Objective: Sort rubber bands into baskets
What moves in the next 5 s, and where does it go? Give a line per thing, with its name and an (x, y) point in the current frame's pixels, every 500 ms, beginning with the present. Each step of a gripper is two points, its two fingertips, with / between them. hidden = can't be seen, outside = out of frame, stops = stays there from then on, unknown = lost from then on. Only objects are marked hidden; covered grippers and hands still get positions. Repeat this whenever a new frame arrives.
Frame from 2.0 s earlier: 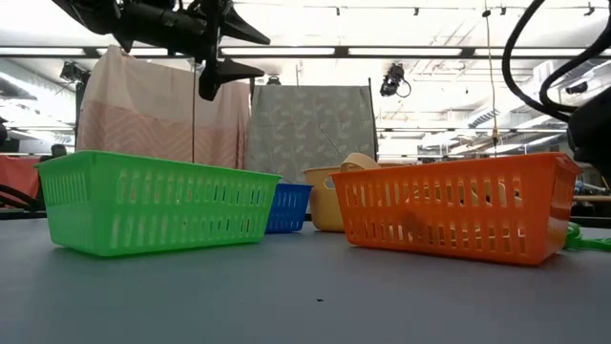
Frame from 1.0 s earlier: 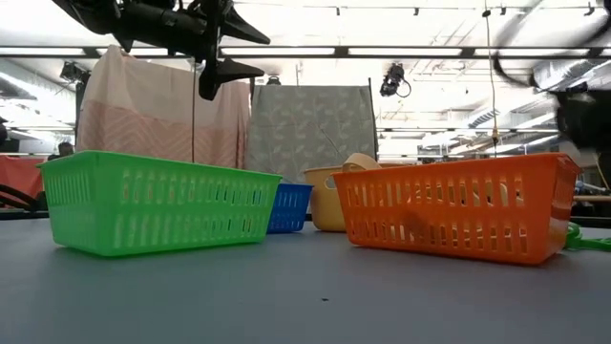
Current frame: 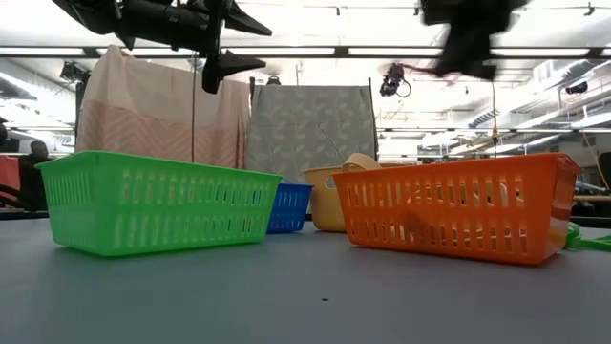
red rubber band: (408, 70) (306, 128) hidden hidden hidden hidden hidden hidden hidden hidden hidden
robot's left gripper: (266, 62)/(272, 32) (265, 56)/(271, 27) (263, 57)/(271, 29) (263, 57)/(271, 30) (263, 58)/(271, 31) (266, 62)/(272, 33) (256, 72)/(258, 39) (235, 162)/(247, 157) (228, 208)/(240, 208) (215, 221)/(227, 222) (226, 223)/(227, 223)
robot's right gripper: (430, 78)/(430, 78) (274, 100)/(274, 100) (262, 127)/(267, 134) (260, 85)/(269, 120) (282, 62)/(285, 96) (382, 87)/(389, 105) (398, 97)/(403, 114) (383, 102)/(391, 124) (380, 88)/(391, 114) (377, 84)/(387, 110) (377, 84)/(387, 110)

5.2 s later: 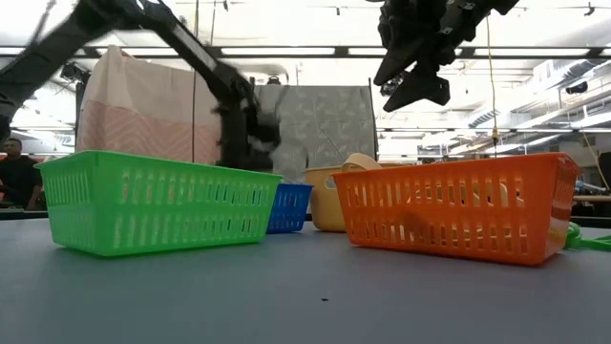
orange rubber band: hidden (246, 122) (205, 138) (169, 172) (161, 237) stops
orange rubber band: hidden hidden hidden hidden hidden hidden hidden hidden hidden (432, 54) (252, 112)
robot's left gripper: (235, 203)/(235, 203) (243, 113)/(243, 113) (180, 111)/(180, 111) (177, 154)/(176, 132) (235, 100)/(237, 63) (264, 80)/(273, 62) (273, 66)/(281, 49) (272, 68)/(280, 52) (266, 51)/(274, 34) (254, 36)/(261, 20) (254, 36)/(261, 20)
robot's right gripper: (377, 84)/(387, 110) (376, 96)/(384, 116) (377, 104)/(384, 120) (382, 96)/(386, 115) (428, 37)/(424, 74) outside outside outside outside (436, 39)/(436, 40) (268, 94)/(268, 94)

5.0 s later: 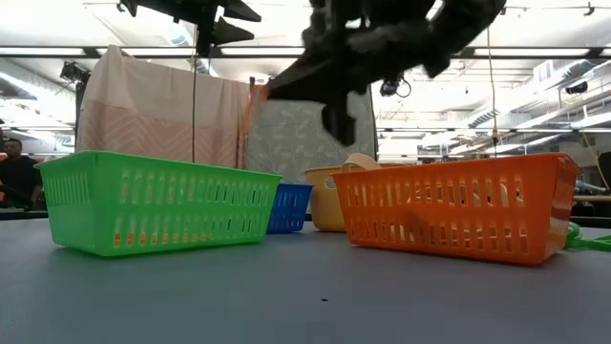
orange rubber band: (252, 112) (199, 138) (167, 231) stops
orange rubber band: hidden hidden hidden hidden hidden hidden hidden hidden (356, 112) (294, 111) (231, 109)
tan plastic basket: (361, 198) (361, 198) (361, 198) (361, 198) (361, 198) (362, 193) (365, 176) (368, 187) (370, 198) stops
robot's right gripper: (268, 94)/(268, 94) (206, 102)/(208, 112) (235, 77)/(243, 120) (374, 104)/(379, 111) (448, 184)/(466, 187) (442, 223)/(459, 223) (456, 223)/(457, 223) (442, 171)/(442, 171) (354, 103)/(354, 103) (264, 77)/(264, 77) (215, 71)/(215, 73)

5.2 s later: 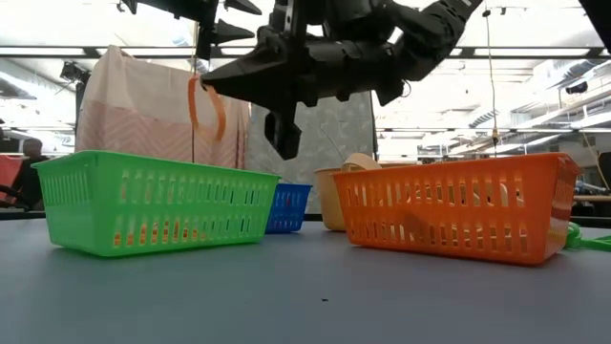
orange rubber band: (206, 109) (204, 124) (181, 229) stops
orange rubber band: hidden hidden hidden hidden hidden hidden hidden hidden (305, 111) (243, 177) (194, 229)
robot's left gripper: (255, 35)/(262, 14) (255, 35)/(262, 14) (255, 35)/(262, 14) (255, 28)/(262, 7) (256, 22)/(262, 0) (256, 22)/(262, 1) (256, 22)/(262, 1) (255, 22)/(262, 2) (255, 28)/(262, 7) (255, 29)/(262, 8) (260, 21)/outside
robot's right gripper: (210, 79)/(210, 82) (209, 60)/(209, 96) (273, 61)/(271, 92) (418, 148)/(436, 149) (450, 201)/(469, 201) (451, 227)/(467, 226) (453, 211)/(454, 211) (388, 106)/(388, 106) (273, 57)/(273, 58) (217, 106)/(217, 107) (210, 115)/(225, 135)

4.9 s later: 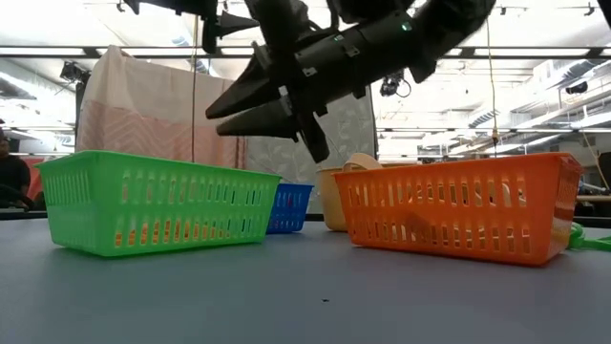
robot's left gripper: (259, 23)/(263, 0) (267, 0)/outside outside outside outside outside outside outside outside outside (147, 60)/(147, 60)
robot's right gripper: (214, 115)/(224, 131) (234, 43)/(250, 77) (425, 56)/(422, 71) (455, 70)/(456, 94) (447, 83)/(447, 107) (436, 76)/(436, 102) (431, 69)/(432, 97) (430, 68)/(432, 97) (428, 68)/(430, 96) (424, 63)/(426, 91) (412, 42)/(413, 74)

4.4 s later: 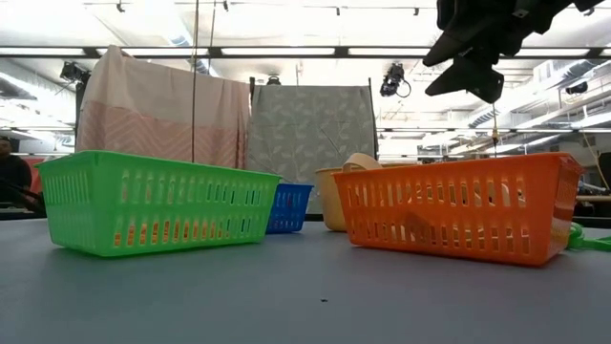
orange rubber band: hidden (149, 84) (176, 156) (202, 229) stops
robot's left gripper: outside (130, 35)/(130, 35) (179, 122)/(180, 121) (176, 156)/(184, 147) (113, 79)/(108, 42) outside outside outside outside outside outside
robot's right gripper: (426, 66)/(428, 94) (412, 43)/(414, 75) (412, 41)/(413, 74) (412, 45)/(413, 76) (412, 46)/(414, 77) (412, 47)/(414, 78) (408, 59)/(411, 88) (406, 74)/(409, 104) (400, 74)/(404, 104) stops

